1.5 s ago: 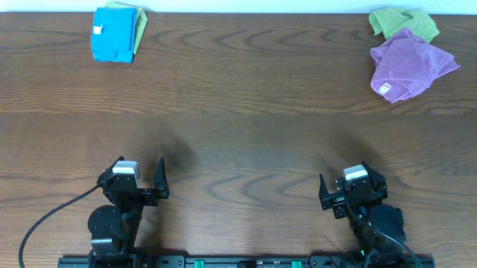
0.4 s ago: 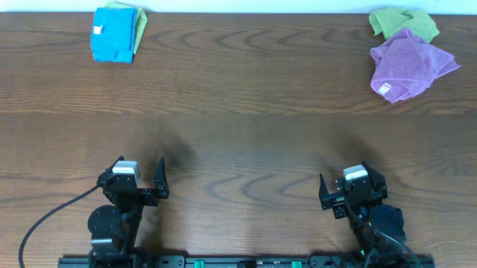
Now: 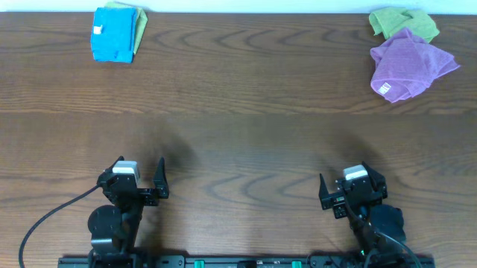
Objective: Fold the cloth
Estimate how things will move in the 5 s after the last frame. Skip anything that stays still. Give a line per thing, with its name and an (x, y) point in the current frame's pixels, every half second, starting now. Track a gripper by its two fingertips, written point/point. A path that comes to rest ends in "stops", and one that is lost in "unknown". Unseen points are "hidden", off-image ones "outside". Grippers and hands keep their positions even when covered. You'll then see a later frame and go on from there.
purple cloth: (410, 69) (410, 69) (410, 69) (410, 69) (410, 69) (410, 69) (410, 68) (409, 67) (411, 61) (416, 51) (356, 58)
right gripper: (321, 174)/(364, 162) (343, 138)/(383, 131) (365, 101)/(402, 100) (387, 70)/(420, 76) (398, 67)/(424, 78) (399, 74)/(417, 81) (408, 77)/(413, 81) (406, 81)/(410, 84) (409, 68)/(412, 70) (416, 44)/(419, 46) (383, 16)/(387, 18)

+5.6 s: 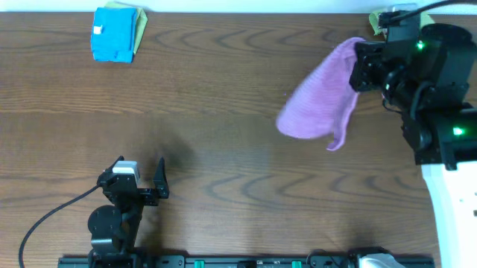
purple cloth: (323, 98) (308, 109) (252, 134) (248, 140) (248, 140) (248, 140) (248, 140) (248, 140) (241, 142) (230, 146) (227, 149)
right gripper: (358, 54)/(361, 51) (335, 63)/(346, 56) (283, 90)/(302, 78) (276, 106)/(285, 93) (276, 116)/(279, 105) (280, 129)/(280, 118) (283, 143)/(281, 131) (283, 151)/(280, 142) (269, 158)/(267, 154) (248, 168)/(246, 165) (245, 168)/(243, 163)

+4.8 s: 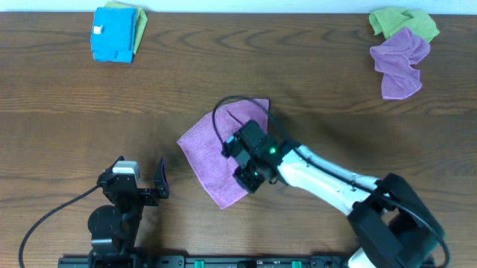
purple cloth: (227, 149) (227, 149) (227, 149) (227, 149) (230, 147) (244, 145) (253, 145) (253, 145) (254, 149) (256, 154) (262, 164)
right gripper: (241, 168)/(239, 165) (251, 167)/(249, 159) (258, 166)/(257, 156) (260, 165)/(258, 159) (264, 156)/(262, 151) (278, 140)/(276, 136) (285, 134)/(284, 129) (283, 142)/(281, 138) (285, 155)/(283, 151) (288, 168)/(288, 164) (290, 182)/(289, 178)

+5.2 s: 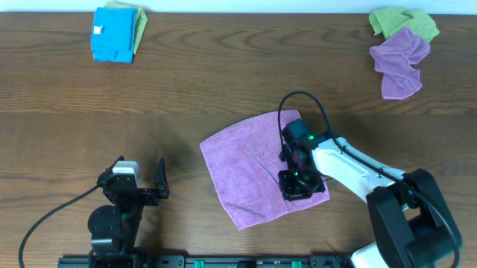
purple cloth: (264, 167) (264, 167) (264, 167) (264, 167) (264, 167) (264, 167) (264, 167) (264, 167) (265, 167) (264, 164) (259, 156)
left gripper: (121, 156)/(162, 157) (121, 156)/(162, 157) (121, 156)/(162, 157) (141, 160)/(172, 159) (160, 164)/(182, 162) (178, 164)/(192, 162) (205, 160)/(208, 161) (210, 146)/(214, 147) (215, 137)/(218, 139) (221, 120)/(225, 122) (225, 105)/(228, 108)
right gripper: (291, 187)/(290, 183) (286, 162)/(285, 158) (287, 152)/(286, 148) (281, 156)/(281, 152) (283, 152)/(284, 147) (298, 141)/(300, 137) (314, 132)/(317, 129) stops

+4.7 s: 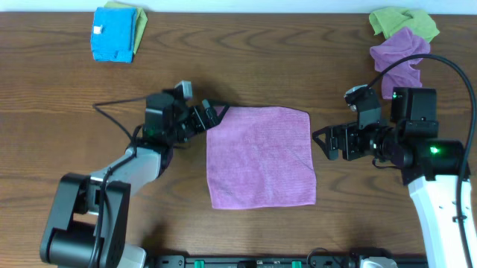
left gripper: (225, 103)/(229, 106) (225, 107)/(228, 110) (224, 106)/(227, 109) (221, 139)/(224, 142) (219, 163)/(222, 166) (218, 172)/(221, 175) (218, 182)/(221, 184) (218, 184)/(221, 187) (219, 183)/(222, 185) (219, 181)/(222, 183) (221, 164)/(224, 166)
right gripper: (312, 136)/(315, 132) (312, 134)/(314, 131) (314, 132)/(316, 130) (314, 125)/(316, 122) (312, 120)/(314, 117) (307, 121)/(308, 117) (302, 121)/(302, 118) (300, 120)/(300, 116) (301, 117)/(301, 114) (302, 115)/(302, 111) (299, 118)/(299, 114)

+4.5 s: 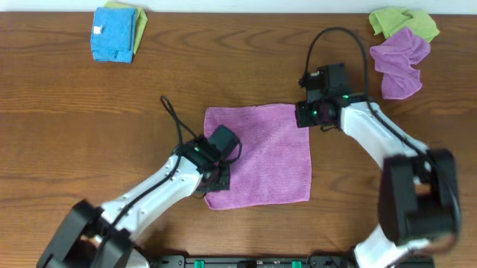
purple cloth: (258, 156) (258, 155) (257, 155) (257, 156) (256, 163) (256, 170) (255, 167) (254, 165) (249, 154) (249, 151) (249, 150)
left gripper: (219, 181)/(222, 183) (221, 164)/(224, 166) (222, 147)/(225, 149) (223, 133)/(226, 135) (221, 134)/(224, 136) (219, 135)/(222, 136) (218, 131)/(221, 133) (217, 128)/(220, 129) (203, 115)/(206, 116) (201, 106)/(204, 108) (209, 112)/(212, 113)
right gripper: (302, 115)/(302, 111) (299, 118)/(299, 114) (296, 120)/(295, 117) (294, 123)/(293, 120) (294, 126)/(293, 123) (294, 130)/(294, 126) (293, 128)/(292, 124) (292, 126)/(291, 122) (287, 117)/(287, 113) (286, 113)/(285, 109) (285, 112)/(285, 109)

